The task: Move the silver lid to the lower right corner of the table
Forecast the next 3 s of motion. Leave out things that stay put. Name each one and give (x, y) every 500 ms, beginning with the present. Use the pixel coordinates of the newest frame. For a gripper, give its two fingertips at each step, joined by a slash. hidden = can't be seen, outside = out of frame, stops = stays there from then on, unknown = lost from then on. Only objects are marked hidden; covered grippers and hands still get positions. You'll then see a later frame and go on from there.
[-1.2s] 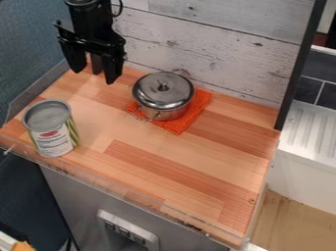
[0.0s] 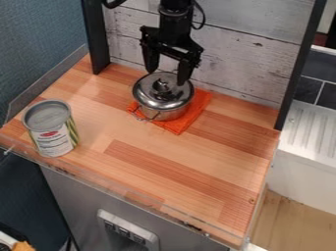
silver lid: (163, 91) (163, 91) (165, 84) (179, 86) (192, 125) (205, 166) (214, 189)
black robot gripper: (151, 73)/(181, 85) (155, 85)/(173, 92) (158, 80)/(169, 85) (171, 82)/(181, 87) (184, 122)/(194, 127) (198, 162)/(209, 168) (207, 188)/(217, 193)

